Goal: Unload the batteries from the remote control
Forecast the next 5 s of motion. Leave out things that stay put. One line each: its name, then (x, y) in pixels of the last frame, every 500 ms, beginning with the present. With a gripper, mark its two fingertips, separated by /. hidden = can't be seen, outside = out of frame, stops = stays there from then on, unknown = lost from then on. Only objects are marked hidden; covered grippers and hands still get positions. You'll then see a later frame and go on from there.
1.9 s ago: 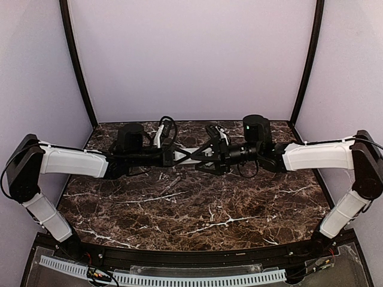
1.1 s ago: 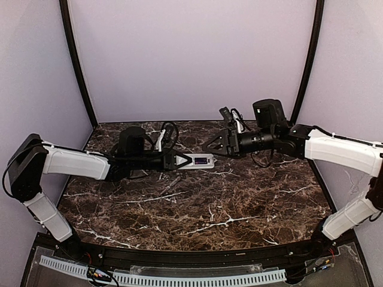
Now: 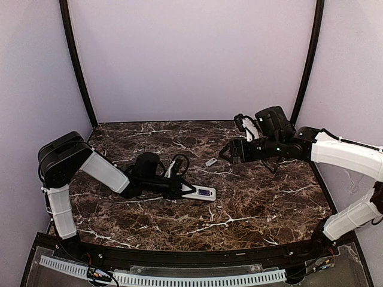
thin clear screwdriver: hidden hidden hidden (171, 185) (171, 185) (171, 185) (171, 185) (171, 185) (171, 185) (172, 183) (174, 174)
robot's left gripper: (193, 192)/(195, 191) (189, 197)/(195, 194) (183, 195)/(192, 193) (185, 182)/(195, 182) (182, 170)/(194, 171) (158, 165)/(172, 171) (156, 184)/(166, 190) (161, 189)/(168, 193) (163, 193)/(166, 196) (164, 194)/(165, 194) (174, 174)/(175, 175)
robot's right gripper: (220, 154)/(237, 152) (220, 156)/(237, 154) (220, 156)/(236, 154) (220, 157)/(236, 155) (221, 158)/(238, 155) (221, 157)/(238, 154) (218, 157)/(236, 153) (218, 158)/(235, 155) (218, 158)/(235, 155) (218, 158)/(235, 155) (214, 161)/(230, 160)

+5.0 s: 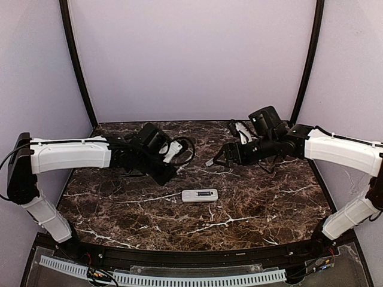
thin clear screwdriver: (174, 175) (186, 173) hidden hidden (213, 166) stops
robot's left gripper: (174, 174)/(175, 175) (183, 176)/(184, 177) (192, 168)/(193, 169) (192, 164)/(193, 165) (193, 165)/(193, 166) (194, 168)/(194, 169) (197, 168)/(197, 169) (197, 169)/(198, 170) (198, 169)/(198, 170) (198, 169)/(198, 170) (195, 157)/(202, 175)
robot's right gripper: (214, 161)/(230, 160) (211, 164)/(224, 169) (208, 161)/(221, 175) (207, 160)/(217, 177) (209, 158)/(215, 169) (209, 159)/(213, 166) (208, 160)/(211, 165) stops

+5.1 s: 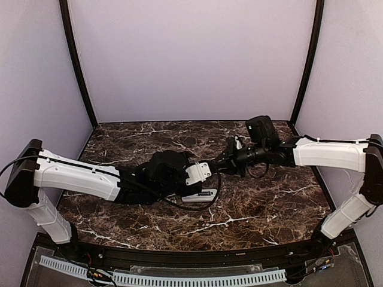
thin clear screwdriver: (216, 167) (219, 169) (224, 170) (227, 171) (225, 173) (220, 175) (218, 174) (219, 176) (223, 179) stops
robot's left gripper: (192, 156)/(201, 179) (172, 154)/(186, 178) (169, 170)/(182, 185) (172, 187)/(184, 198) (176, 192)/(187, 209) (190, 177)/(196, 194) (213, 177)/(215, 185) (216, 181)/(216, 183) (214, 188)/(215, 189) stops
robot's right gripper: (209, 166)/(211, 168) (218, 163)/(220, 165) (223, 163)/(225, 164) (224, 168)/(226, 169) (223, 169)/(225, 170) (216, 171)/(218, 172) (213, 169)/(215, 170) (211, 170)/(216, 173) (212, 174)/(218, 177) (217, 179)/(220, 180) (217, 179)/(220, 180)

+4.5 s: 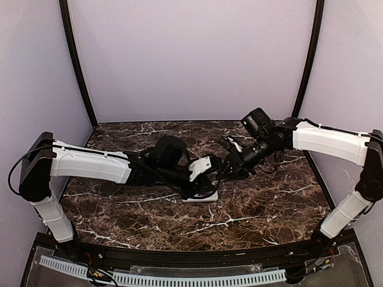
thin clear screwdriver: (223, 179) (222, 179) (221, 179) (221, 179) (221, 179) (224, 177) (231, 176) stops
robot's left gripper: (214, 188)/(214, 189) (214, 187)/(214, 188) (215, 185)/(215, 186) (215, 185)/(215, 186) (205, 173)/(212, 197) (186, 163)/(198, 187) (174, 165)/(186, 189) (173, 180)/(180, 201) (182, 183)/(186, 203) (186, 188)/(188, 208) (189, 190)/(189, 206)
robot's right gripper: (217, 179)/(220, 180) (216, 179)/(220, 180) (216, 179)/(219, 181) (216, 179)/(218, 180) (219, 180)/(221, 181) (225, 176)/(227, 176) (233, 171)/(235, 171) (235, 178)/(237, 178) (234, 178)/(236, 178) stops

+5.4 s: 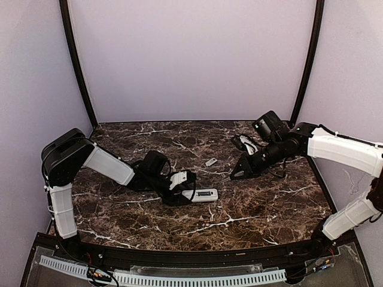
white remote control: (200, 196) (201, 197) (203, 187) (206, 191) (205, 192) (204, 192) (204, 194) (203, 195) (203, 195) (203, 196) (203, 199)
thin clear screwdriver: (232, 178) (232, 178) (235, 176) (236, 172) (233, 178) (228, 183) (225, 184) (224, 185) (224, 186) (224, 187) (226, 192)
purple battery: (204, 194) (206, 195) (208, 186) (210, 190) (210, 191) (209, 192) (209, 193) (208, 194) (208, 195) (208, 195) (208, 199)
robot's left gripper: (190, 191)/(191, 203) (192, 192)/(192, 203) (193, 184)/(195, 195) (194, 186)/(196, 198) (193, 187)/(195, 200) (193, 187)/(195, 200) (193, 189)/(195, 202) (193, 189)/(195, 202) (193, 189)/(195, 203) (192, 190)/(194, 203) (192, 194)/(194, 207)
robot's right gripper: (231, 177)/(233, 177) (231, 177)/(233, 177) (235, 176)/(237, 176) (235, 172)/(237, 172) (232, 177)/(234, 177) (229, 183)/(231, 183) (226, 184)/(228, 184) (225, 185)/(227, 184) (224, 185)/(226, 185) (224, 187)/(226, 187) (226, 191)/(228, 191)

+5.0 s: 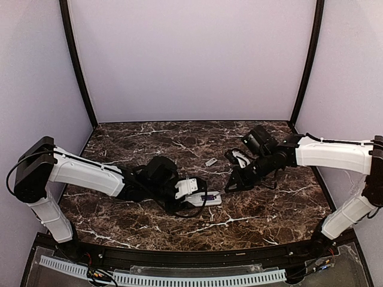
white remote control: (203, 199) (203, 206) (202, 209) (201, 209) (200, 209) (201, 209) (201, 209) (206, 208) stops
thin clear screwdriver: (226, 191) (226, 198) (226, 200) (226, 199) (228, 199) (229, 200) (227, 199) (221, 192) (217, 188) (220, 187) (224, 183)
purple battery: (208, 199) (208, 206) (206, 208) (206, 209) (205, 209) (205, 209) (206, 208) (212, 209) (227, 219) (260, 244) (282, 259)
robot's left gripper: (192, 194)/(194, 207) (193, 201)/(195, 214) (191, 205)/(193, 217) (190, 206)/(192, 218) (190, 206)/(192, 218) (190, 206)/(192, 218) (190, 206)/(192, 218) (190, 205)/(193, 217) (196, 203)/(199, 215) stops
robot's right gripper: (226, 191)/(228, 190) (226, 198)/(227, 198) (225, 199)/(227, 199) (225, 200)/(227, 200) (227, 200)/(228, 201) (228, 200)/(228, 201) (226, 198)/(227, 199) (225, 195)/(226, 197) (216, 190)/(216, 191) (219, 185)/(220, 186) (225, 185)/(226, 185)

